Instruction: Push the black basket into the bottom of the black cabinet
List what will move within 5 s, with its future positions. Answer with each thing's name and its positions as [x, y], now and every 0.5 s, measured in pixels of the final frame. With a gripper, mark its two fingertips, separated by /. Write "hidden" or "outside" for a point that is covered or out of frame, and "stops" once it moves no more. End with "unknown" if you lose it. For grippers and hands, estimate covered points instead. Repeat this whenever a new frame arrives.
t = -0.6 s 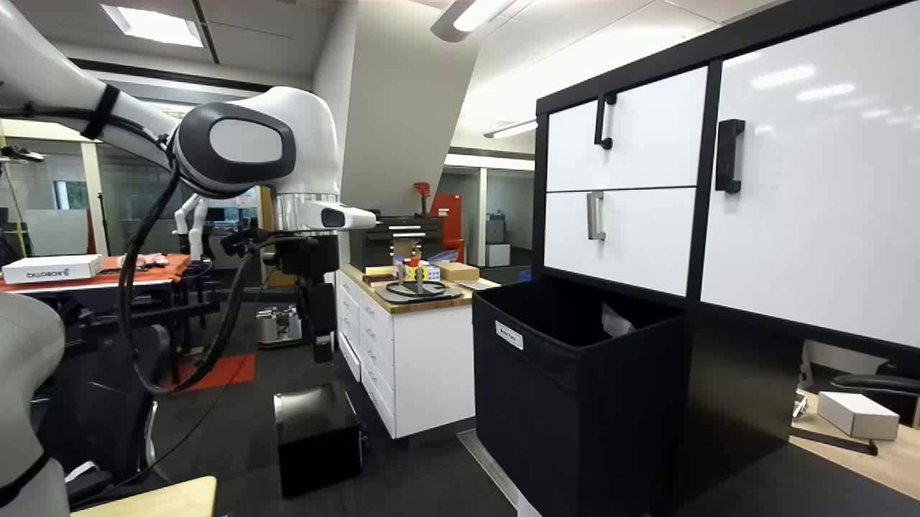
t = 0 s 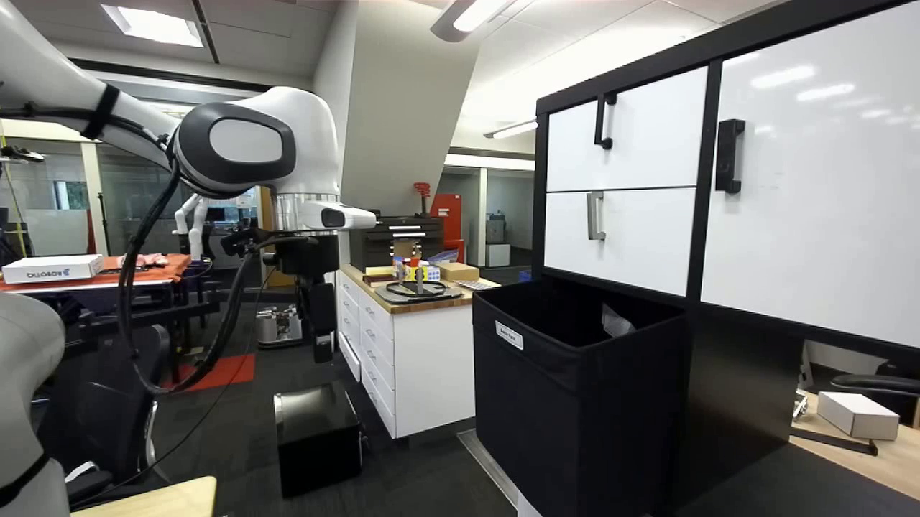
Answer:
black fabric basket: [579, 398] [579, 398] [579, 398] [579, 398] [579, 398] [579, 398] [579, 398] [580, 398] [584, 397] [594, 395] [601, 393]
robot gripper: [323, 362]/[316, 349] [338, 360]/[329, 348] [352, 358]/[341, 347] [369, 356]/[355, 346] [423, 360]/[401, 346] [463, 376]/[442, 360] [488, 390]/[475, 380] [506, 389]/[498, 382] [527, 381]/[520, 375] [547, 371]/[540, 366] [566, 365]/[559, 361]

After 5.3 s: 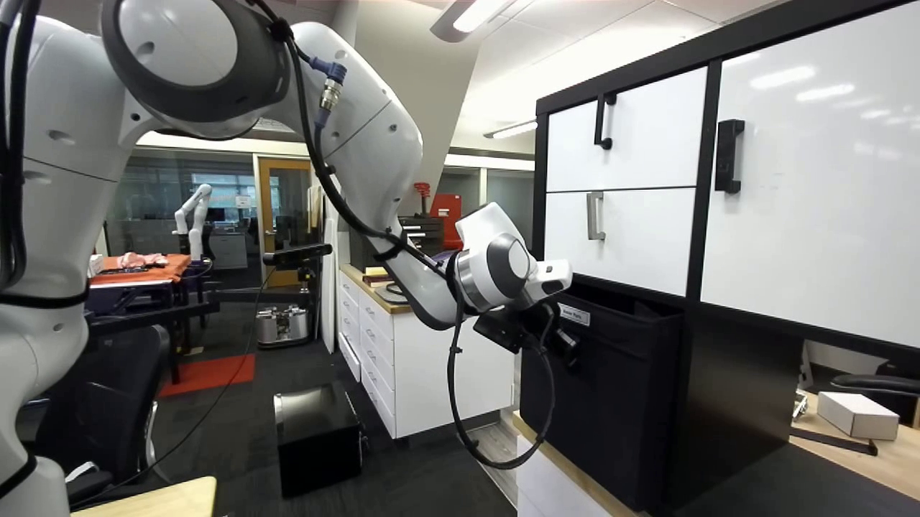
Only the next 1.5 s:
robot gripper: [574, 366]/[566, 362] [577, 369]/[570, 365] [526, 389]/[520, 383] [480, 354]/[476, 350]

